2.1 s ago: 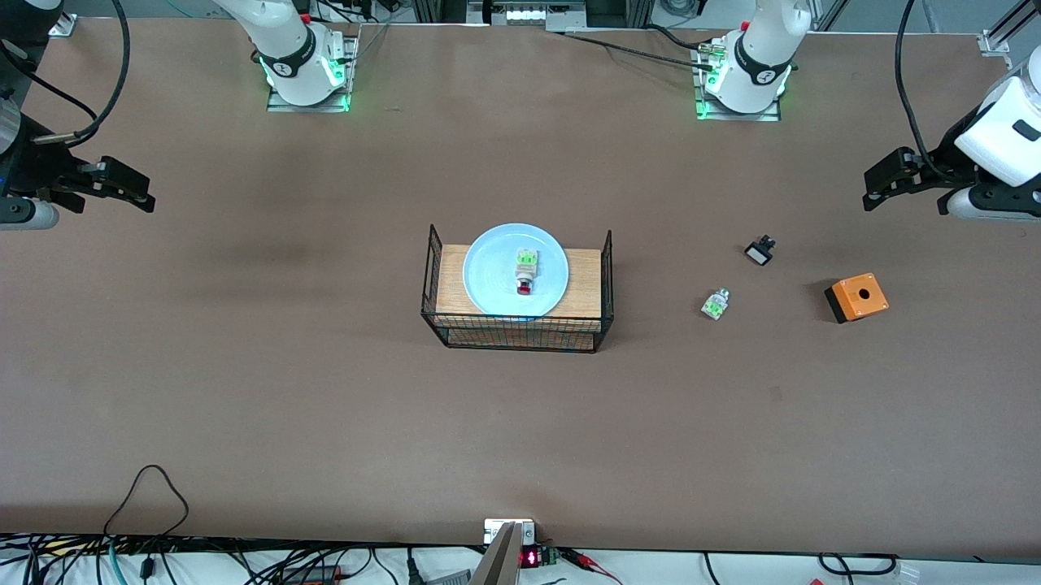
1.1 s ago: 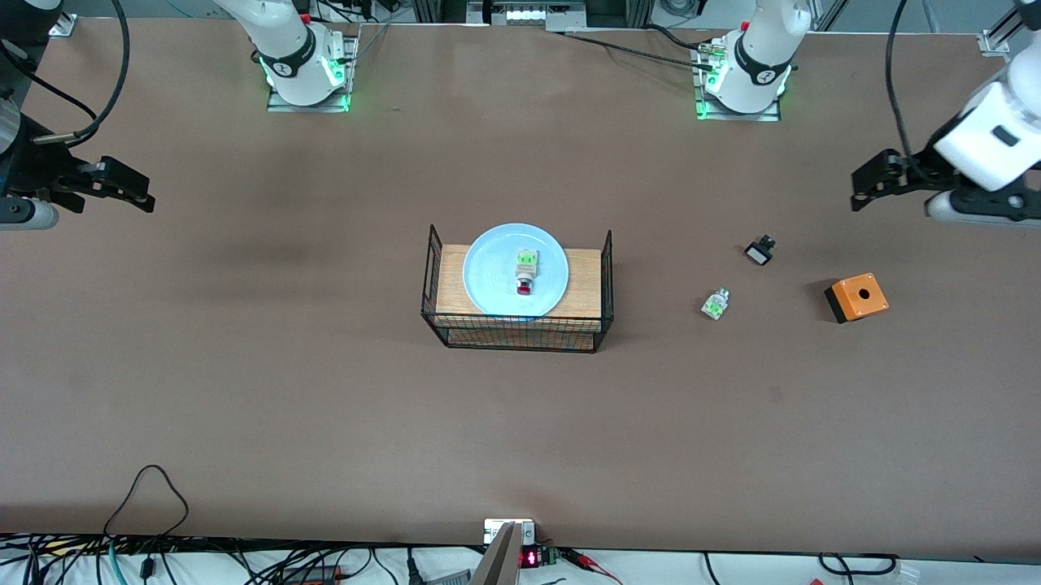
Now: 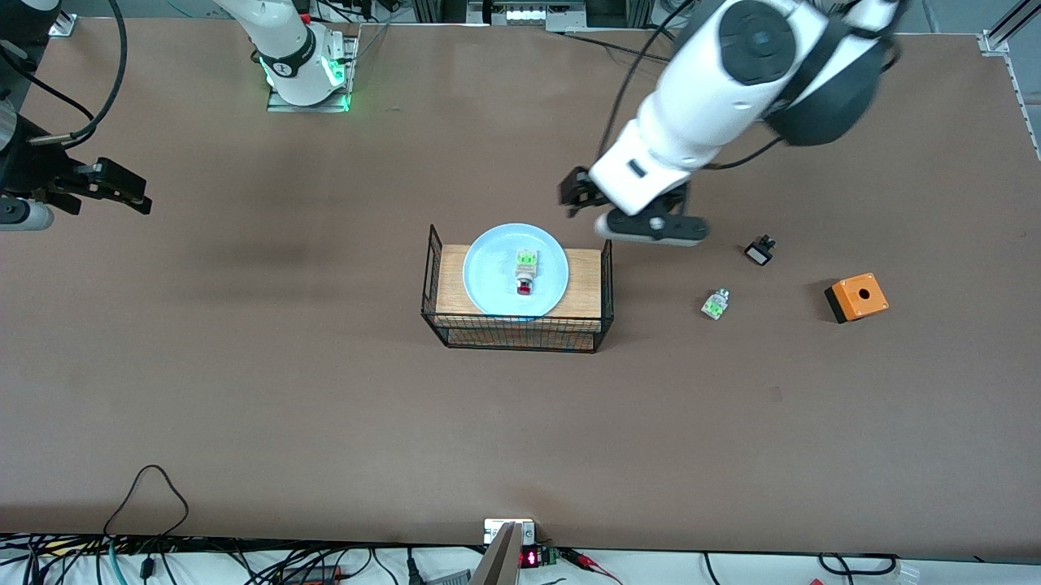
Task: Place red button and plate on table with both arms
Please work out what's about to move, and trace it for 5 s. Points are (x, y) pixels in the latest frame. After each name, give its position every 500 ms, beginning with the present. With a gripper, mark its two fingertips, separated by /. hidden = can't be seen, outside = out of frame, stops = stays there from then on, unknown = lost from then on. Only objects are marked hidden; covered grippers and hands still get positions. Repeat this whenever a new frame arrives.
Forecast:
red button with green and white body: (525, 271) (525, 271) (525, 271) (525, 271) (590, 274) (719, 283) (798, 314) (807, 334) (789, 336) stops
robot's left gripper: (573, 211)/(631, 216) (511, 232)/(563, 236) (493, 261)/(541, 264) (507, 269)/(529, 270) (541, 245)/(565, 243) (690, 261)/(717, 255) (807, 303)/(832, 305) (784, 330)/(803, 334) (774, 336)/(794, 341) (782, 319)/(830, 332) (799, 295)/(856, 309)
robot's right gripper: (81, 208)/(146, 208) (74, 209)/(139, 210) (74, 209)/(139, 210) (74, 209)/(139, 210) (75, 209)/(140, 210) (64, 209)/(129, 212) (112, 204)/(169, 209) (297, 197)/(351, 209) (390, 204)/(434, 231) (435, 213)/(469, 249) (466, 224)/(496, 261)

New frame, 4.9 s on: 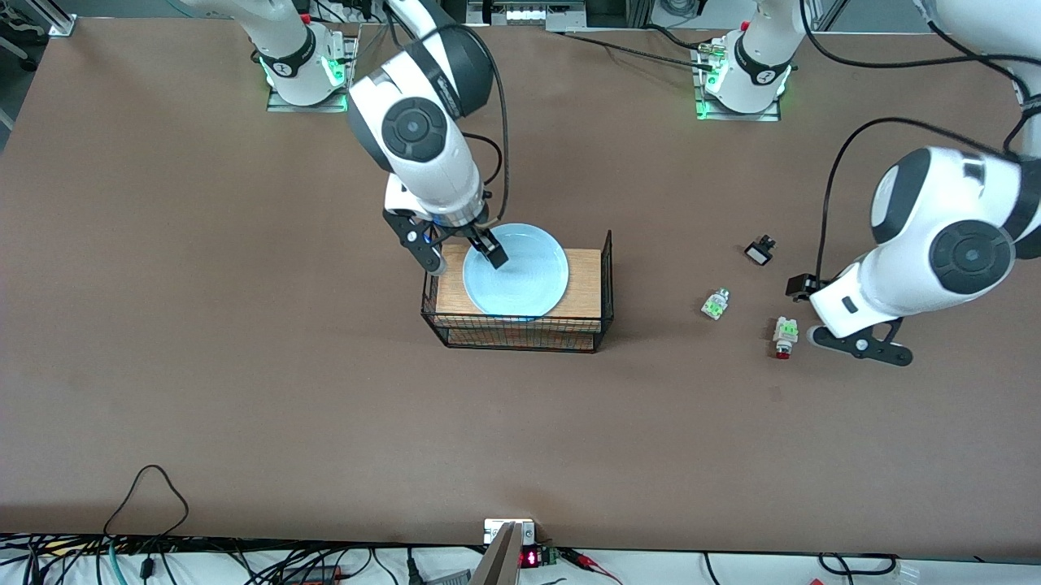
light blue plate: (516, 270) (516, 270) (516, 270) (517, 273) (494, 262) (447, 251) (328, 257) (280, 268) (285, 272) (294, 276) (296, 278)
robot's left gripper: (797, 297)/(852, 310) (826, 266)/(891, 280) (832, 245)/(897, 255) (856, 223)/(922, 228) (852, 220)/(916, 226) stops
robot's right gripper: (463, 222)/(494, 259) (477, 225)/(507, 259) (479, 236)/(492, 252) (484, 240)/(485, 242) (468, 218)/(469, 219) (410, 209)/(411, 210) (257, 240)/(258, 241) (210, 262)/(212, 262) (238, 273)/(240, 273) (231, 277)/(244, 276) (212, 278)/(257, 280)

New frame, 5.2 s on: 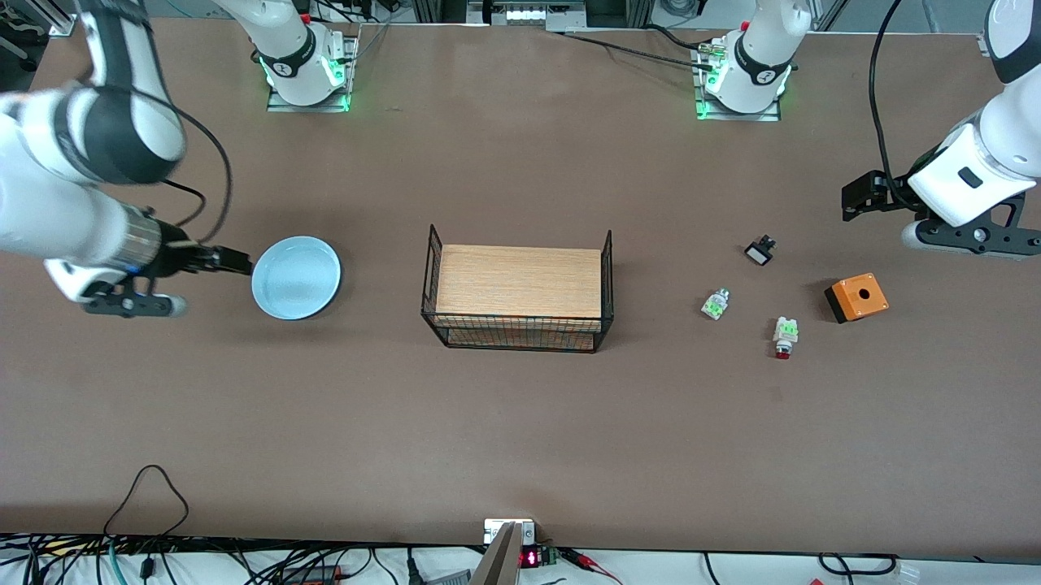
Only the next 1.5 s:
robot's right gripper: (195, 267)/(245, 269) (96, 234)/(159, 238) (72, 209)/(135, 214) (69, 198)/(132, 201)

